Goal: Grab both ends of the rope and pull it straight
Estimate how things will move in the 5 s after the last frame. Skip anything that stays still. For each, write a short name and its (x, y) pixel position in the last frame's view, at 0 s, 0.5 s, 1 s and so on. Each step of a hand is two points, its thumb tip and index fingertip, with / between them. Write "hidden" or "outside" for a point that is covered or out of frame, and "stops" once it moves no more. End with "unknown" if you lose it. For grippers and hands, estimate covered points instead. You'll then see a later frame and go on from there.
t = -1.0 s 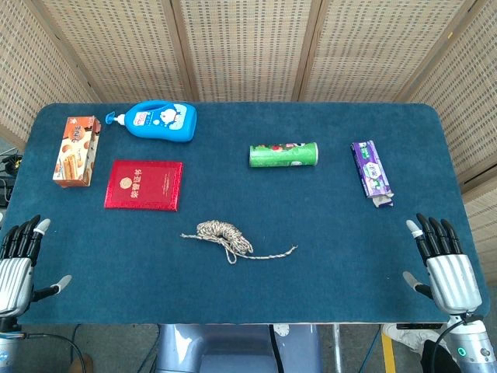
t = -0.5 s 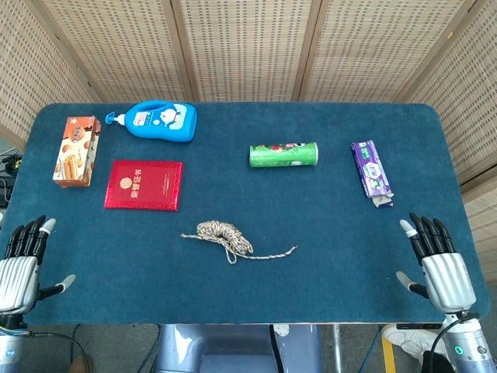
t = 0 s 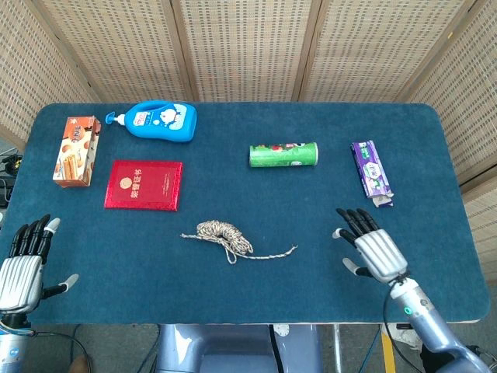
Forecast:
left robot hand: (77, 275)/(58, 219) (79, 275)/(62, 219) (81, 275)/(63, 219) (81, 276)/(65, 219) (82, 276)/(66, 220) (86, 273)/(72, 217) (143, 252)/(145, 218) (172, 248)/(175, 228) (181, 247)/(182, 234) (184, 244)/(186, 237) (186, 243)/(187, 238)
right robot hand: (344, 260)/(334, 236) (301, 261)/(290, 245) (291, 261)/(282, 249) (286, 260)/(280, 253) (284, 260)/(281, 255) stops

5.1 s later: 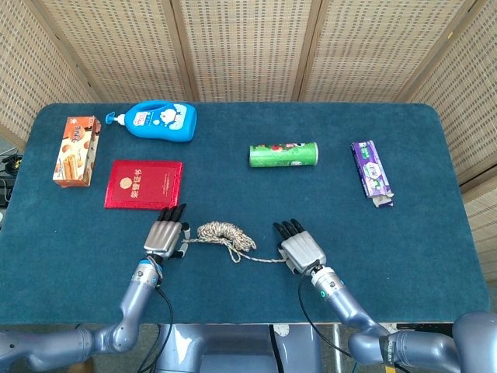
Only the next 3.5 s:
left robot hand: (186, 243)/(187, 239) (186, 243)/(187, 239) (182, 239)/(183, 235) (156, 222)/(157, 218) (128, 212)/(128, 208) (111, 212)/(109, 205) (108, 218)/(105, 194) (90, 227)/(72, 181)
right robot hand: (286, 262)/(283, 257) (286, 262)/(283, 257) (286, 260)/(284, 255) (298, 252)/(296, 248) (323, 244)/(321, 239) (346, 241)/(343, 234) (355, 247)/(347, 224) (366, 250)/(360, 205)

